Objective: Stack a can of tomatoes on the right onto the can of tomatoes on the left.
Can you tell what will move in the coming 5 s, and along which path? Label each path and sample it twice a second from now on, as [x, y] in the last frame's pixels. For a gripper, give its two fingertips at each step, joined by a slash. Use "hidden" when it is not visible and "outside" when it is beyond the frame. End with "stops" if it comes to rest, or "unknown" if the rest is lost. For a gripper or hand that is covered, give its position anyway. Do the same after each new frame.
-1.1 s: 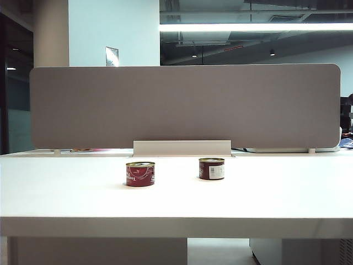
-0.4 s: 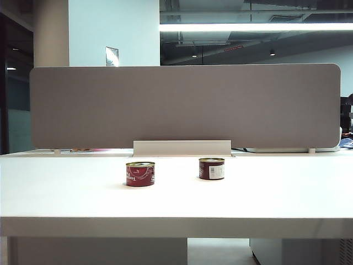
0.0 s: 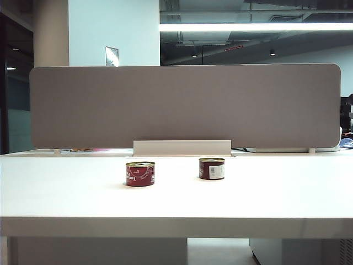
robot's right gripper: outside outside outside [270, 83]/[302, 90] [221, 107]/[255, 112] [195, 139]/[227, 142] [193, 160]/[226, 162] [191, 163]/[224, 166] [191, 159]/[224, 162] [191, 164]/[224, 166] [198, 162]/[217, 163]

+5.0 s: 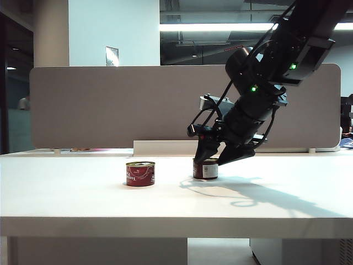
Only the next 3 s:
red tomato can: [205, 168] [154, 159] [108, 154] stops
robot's right gripper: [198, 162]/[216, 163] [199, 157]/[212, 158] [198, 144]/[211, 145] [198, 133]/[211, 134] [212, 104]/[213, 104] [266, 80]/[266, 80] [324, 46]/[324, 46]

